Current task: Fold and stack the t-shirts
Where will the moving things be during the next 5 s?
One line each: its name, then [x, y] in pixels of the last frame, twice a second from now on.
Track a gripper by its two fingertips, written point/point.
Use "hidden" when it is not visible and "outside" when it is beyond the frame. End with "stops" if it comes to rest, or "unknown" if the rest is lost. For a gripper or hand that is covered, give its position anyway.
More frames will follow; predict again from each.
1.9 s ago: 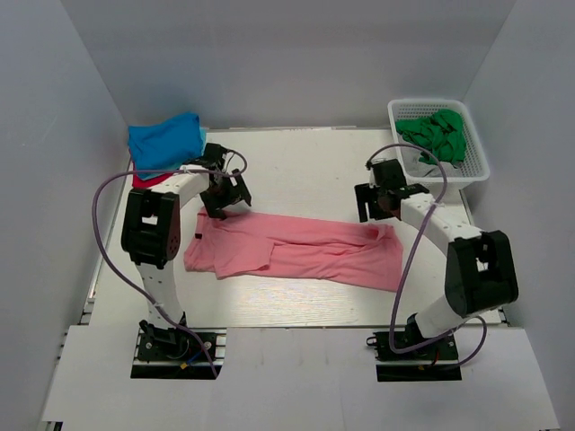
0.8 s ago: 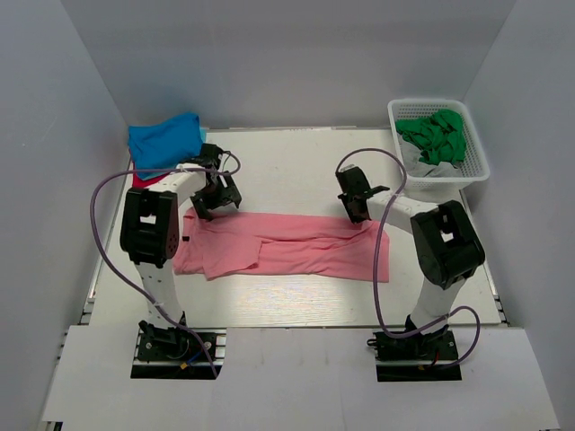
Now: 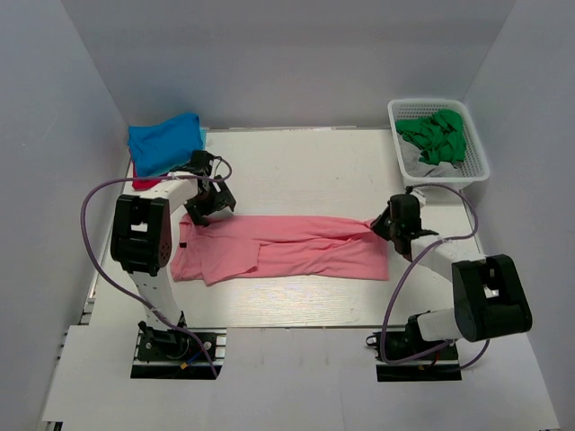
robot's left gripper: [207, 224]/[231, 211] [204, 227]/[228, 214] [205, 228]/[228, 214] [204, 227]/[228, 213] [202, 229]/[226, 215] [199, 231]/[223, 219] [197, 233]/[222, 221] [194, 236]/[218, 224] stops
robot's right gripper: [374, 223]/[374, 223] [377, 211]/[377, 211] [375, 222]/[376, 223] [389, 212]/[401, 219] [349, 195]/[373, 193] [359, 220]/[383, 216] [375, 217]/[400, 217] [399, 214]/[419, 219] [335, 190]/[354, 190] [335, 203]/[351, 201] [351, 201]/[351, 201]

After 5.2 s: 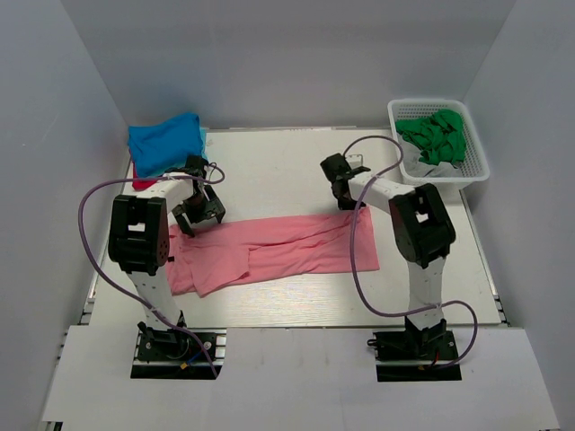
pink t-shirt: [271, 249] [271, 249] [272, 248] [270, 249] [270, 249] [273, 245] [284, 234] [295, 224] stops
robot's left gripper: [194, 236]/[218, 224] [194, 236]/[218, 224] [194, 236]/[218, 224] [194, 236]/[218, 224] [194, 235]/[218, 223] [201, 226]/[225, 215] [237, 179]/[261, 173] [312, 151]/[328, 143] [316, 149]/[334, 147] [250, 203]/[273, 200] [243, 294]/[266, 286]
robot's right gripper: [356, 207]/[356, 207] [358, 203]/[358, 203] [362, 195]/[362, 195] [368, 221]/[374, 223] [365, 221]/[390, 228] [332, 222]/[355, 224] [336, 247]/[359, 249] [294, 306]/[311, 296] [293, 310]/[308, 295] [311, 306]/[332, 297] [310, 314]/[330, 310]

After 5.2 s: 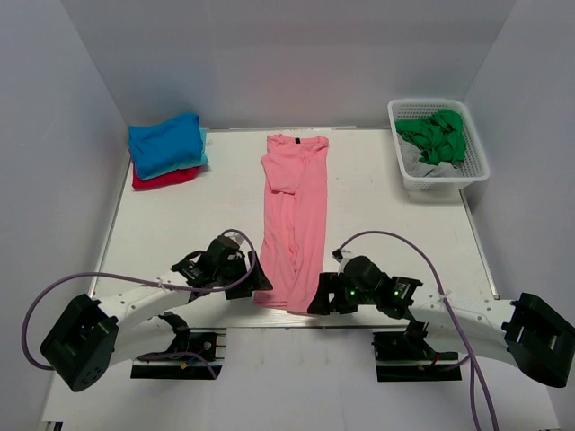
pink t-shirt: [294, 224] [294, 224] [294, 224] [294, 224] [294, 226] [294, 232] [295, 212] [296, 202] [296, 199] stops
robot's left gripper: [251, 294]/[272, 287] [258, 298]/[274, 293] [252, 304]/[271, 297] [256, 308]/[260, 306] [257, 309]/[257, 309] [255, 315]/[255, 315] [273, 269]/[273, 269] [280, 225]/[280, 225] [273, 206]/[273, 206] [272, 201]/[272, 201] [275, 198]/[277, 198]
robot's right gripper: [308, 310]/[326, 309] [309, 307]/[320, 308] [310, 308]/[321, 309] [312, 310]/[321, 311] [322, 314]/[322, 314] [328, 314]/[328, 314] [324, 271]/[324, 271] [327, 225]/[327, 225] [326, 210]/[326, 210] [322, 196]/[322, 196] [322, 192]/[323, 193]

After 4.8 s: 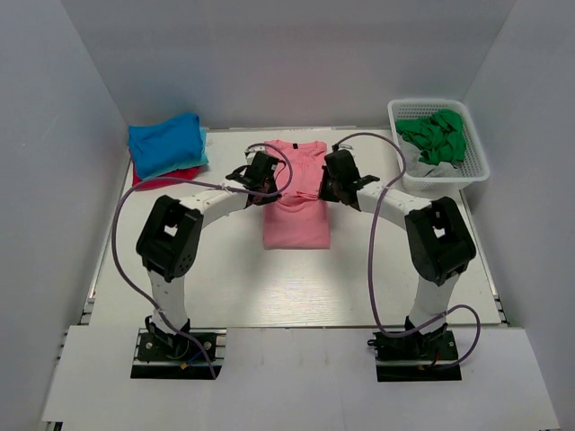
pink t-shirt: [296, 195] [296, 195] [296, 195] [296, 196] [298, 203] [300, 221] [300, 230] [297, 224] [296, 220] stops
robot's left gripper: [274, 197]/[274, 197] [265, 195]/[291, 191] [252, 241]/[278, 238] [268, 244]/[277, 244] [273, 251]/[273, 251] [273, 278]/[273, 278] [274, 233]/[274, 233] [276, 200]/[276, 200] [277, 189]/[277, 189] [266, 180]/[293, 178] [274, 199]/[299, 197]
robot's right gripper: [321, 193]/[321, 193] [313, 185]/[336, 191] [320, 236]/[343, 242] [317, 238]/[331, 242] [326, 250]/[326, 250] [327, 287]/[327, 287] [327, 245]/[327, 245] [333, 217]/[333, 217] [333, 205]/[333, 205] [328, 187]/[347, 195] [315, 194]/[332, 204]

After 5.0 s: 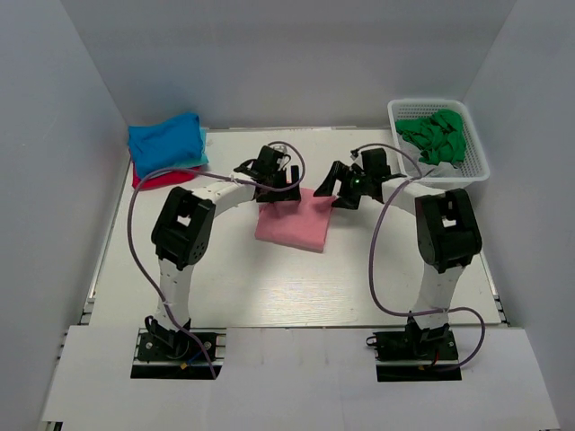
pink t-shirt: [295, 218] [291, 214] [291, 214] [291, 214] [286, 211] [276, 206] [266, 200] [242, 166] [211, 122] [191, 119] [179, 125]
robot's left gripper: [274, 199]/[299, 197] [265, 199]/[289, 195] [259, 197]/[284, 196] [252, 211]/[277, 210] [265, 206]/[273, 206] [273, 204]/[273, 204] [252, 180]/[252, 180] [230, 139]/[230, 139] [197, 92]/[197, 92] [154, 98]/[154, 98] [143, 108]/[143, 108]
robot's right gripper: [315, 194]/[332, 204] [314, 191]/[331, 202] [320, 182]/[339, 189] [329, 202]/[350, 208] [336, 206]/[358, 212] [347, 209]/[371, 215] [361, 212]/[386, 217] [376, 201]/[403, 208] [390, 205]/[418, 214] [392, 202]/[421, 212] [383, 205]/[411, 214]

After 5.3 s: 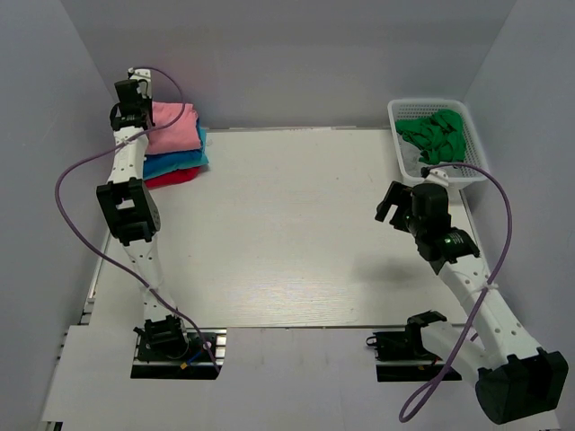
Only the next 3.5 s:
pink t-shirt: [172, 128] [168, 133] [173, 140] stops
robot's left gripper: [140, 117]/[140, 117] [124, 114]/[153, 113] [165, 140]/[189, 140] [169, 151]/[193, 151] [152, 114]/[179, 113] [159, 134]/[183, 132] [158, 133]/[182, 130] [138, 90]/[167, 86]
robot's right gripper: [379, 206]/[407, 215] [369, 209]/[396, 217] [368, 214]/[395, 221] [367, 218]/[394, 225] [364, 218]/[390, 224] [360, 223]/[386, 228] [359, 222]/[385, 228] [366, 215]/[392, 220]

